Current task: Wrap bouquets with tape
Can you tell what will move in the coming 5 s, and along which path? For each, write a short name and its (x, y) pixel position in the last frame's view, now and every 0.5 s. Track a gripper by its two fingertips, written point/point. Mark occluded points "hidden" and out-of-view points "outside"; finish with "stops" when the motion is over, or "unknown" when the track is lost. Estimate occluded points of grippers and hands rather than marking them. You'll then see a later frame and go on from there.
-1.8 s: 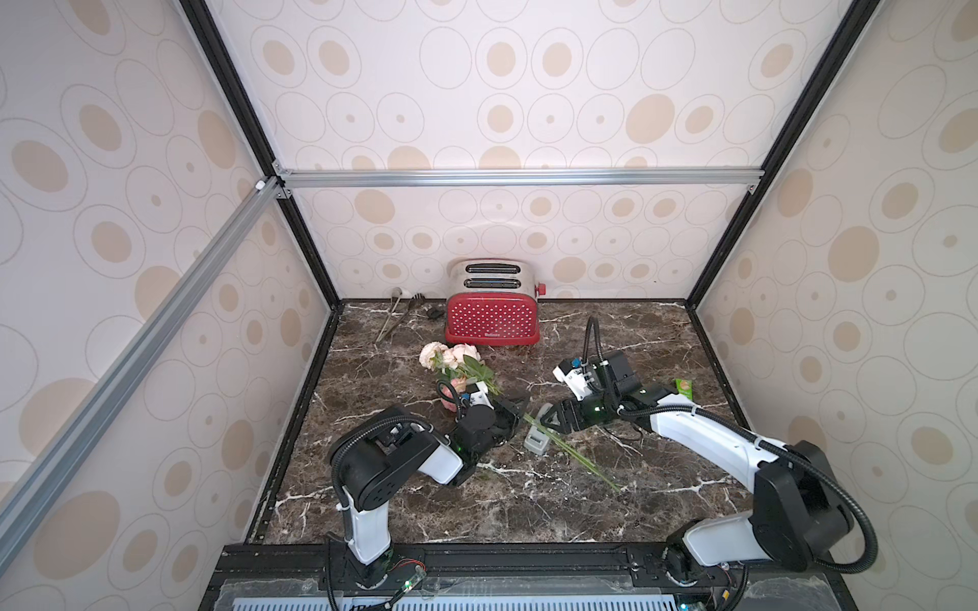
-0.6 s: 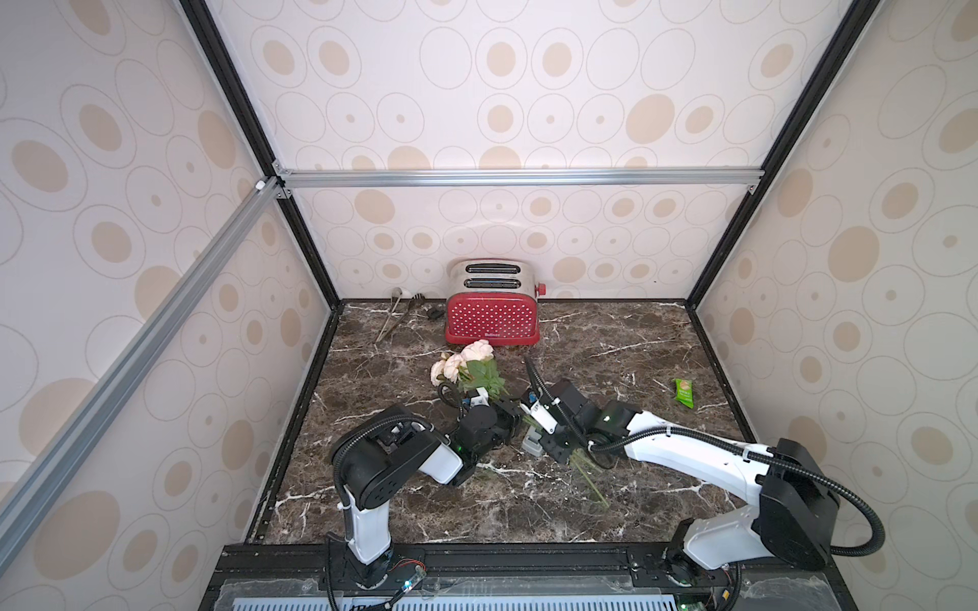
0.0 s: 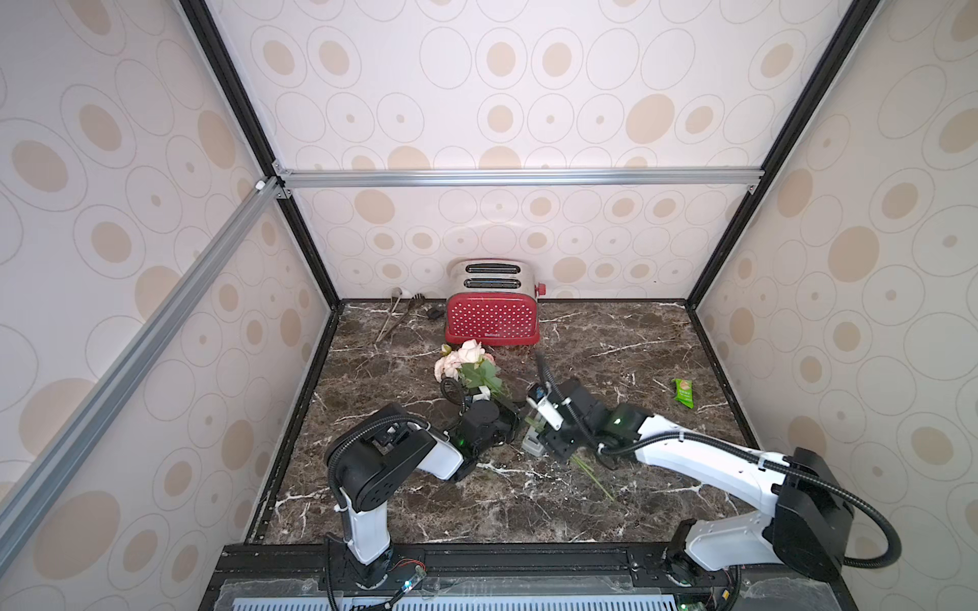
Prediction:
robot's right gripper: (537, 436)/(557, 416) (533, 440)/(541, 440) (535, 442)/(536, 441) (540, 435)/(542, 433) (535, 431)/(556, 414) (528, 443)/(535, 445) (534, 442)/(535, 442) (539, 443)/(540, 441) (530, 441)/(549, 426) (528, 448)/(528, 448) (538, 450)/(538, 449)

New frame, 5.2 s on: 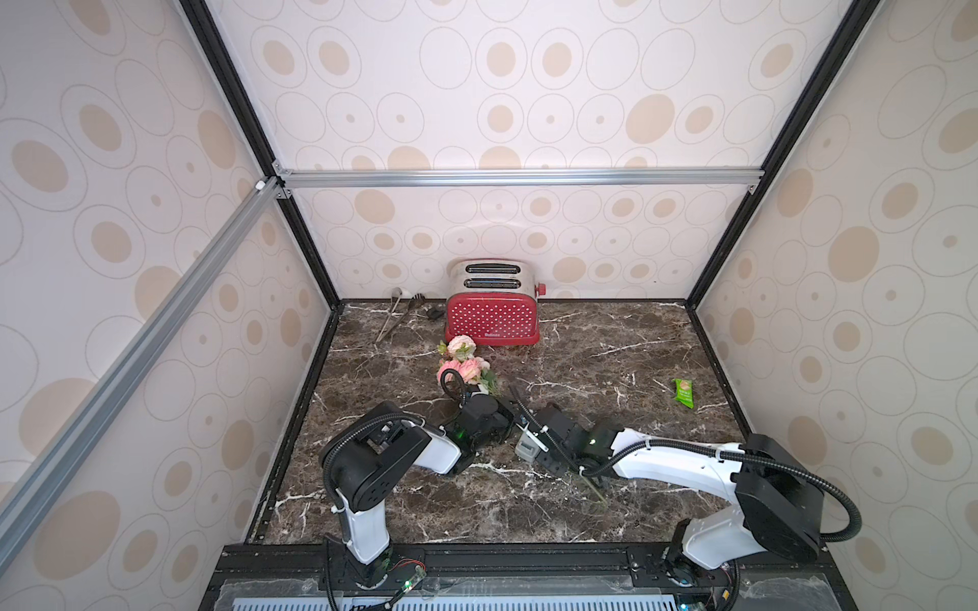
pink and white flower bouquet: (495, 397) (495, 399) (495, 397) (493, 397) (491, 399) (487, 403) (481, 415) (478, 423) (478, 425) stops
robot's left gripper: (524, 410)/(527, 403) (525, 408)/(526, 406) (522, 405)/(523, 403) (522, 409)/(526, 401) (524, 407)/(525, 407) (517, 412)/(517, 411) (514, 424)/(514, 423) (510, 433)/(511, 432) (510, 436)/(510, 435) (509, 436)/(510, 436) (508, 445)/(508, 444)
robot's right gripper: (543, 442)/(543, 442) (534, 446)/(550, 427) (532, 447)/(534, 447) (536, 449)/(537, 448) (535, 450)/(545, 435) (529, 442)/(543, 428) (524, 429)/(542, 419) (520, 438)/(539, 426) (513, 438)/(537, 424) stops

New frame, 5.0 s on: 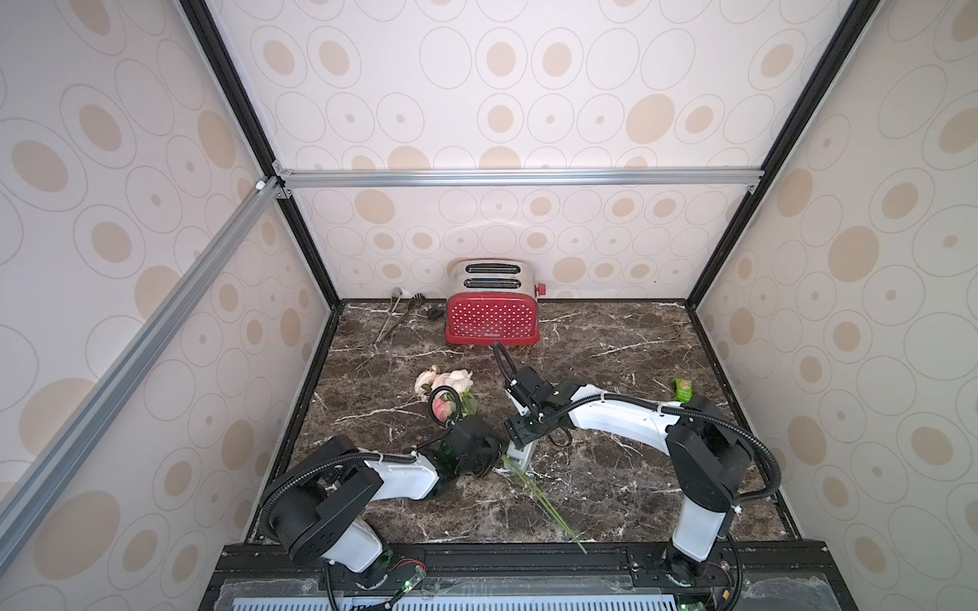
pink and white flower bouquet: (477, 432) (475, 438) (472, 441) (469, 445) (468, 445) (469, 445) (469, 446) (457, 423) (462, 391) (466, 390) (467, 384)
robot's left gripper: (508, 445)/(508, 444) (507, 450)/(508, 449) (505, 453)/(505, 452) (502, 452)/(502, 451) (501, 451)/(501, 450) (502, 452)/(502, 452) (500, 455)/(501, 454) (490, 431)/(490, 430) (495, 400)/(495, 399) (498, 396)/(499, 395) (497, 388)/(497, 388)
robot's right gripper: (510, 433)/(534, 421) (509, 433)/(533, 421) (509, 435)/(536, 421) (521, 465)/(546, 446) (513, 467)/(537, 448) (511, 466)/(535, 447) (510, 473)/(533, 453) (518, 439)/(544, 421) (503, 420)/(513, 414) (498, 424)/(506, 421) (496, 417)/(501, 416)

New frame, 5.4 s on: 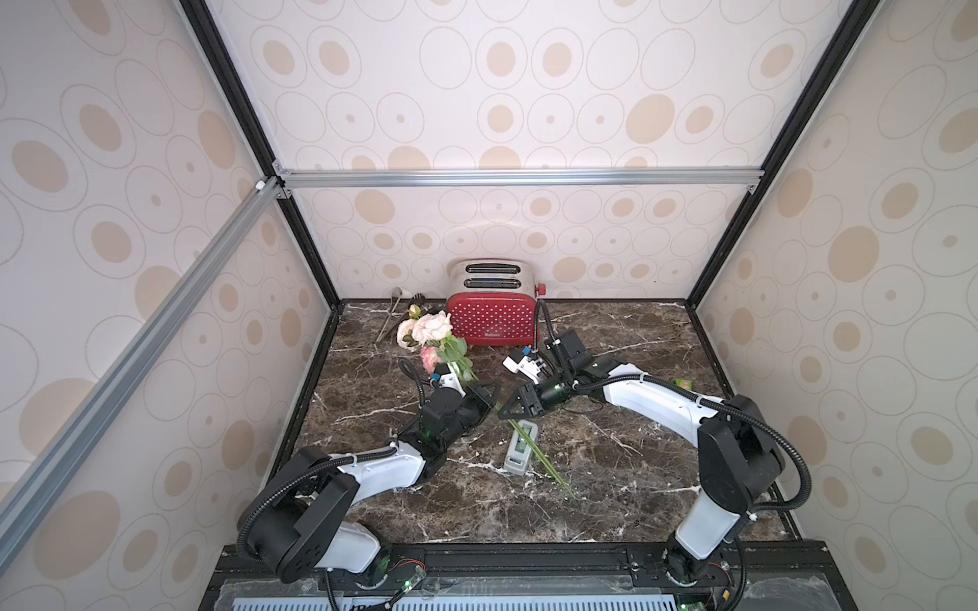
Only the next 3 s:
pink and white flower bouquet: (468, 380) (473, 375) (449, 367) (435, 366) stops
robot's left gripper: (501, 383)/(501, 382) (506, 375)/(506, 374) (485, 372)/(486, 372) (448, 380)/(448, 380) (441, 385)/(465, 372) (369, 381)/(405, 364) (343, 415)/(380, 400)
robot's right gripper: (496, 414)/(501, 414) (498, 410)/(498, 411) (507, 401)/(519, 402) (528, 389)/(555, 385) (559, 387)/(594, 383) (612, 379)/(653, 378) (633, 382)/(673, 384)

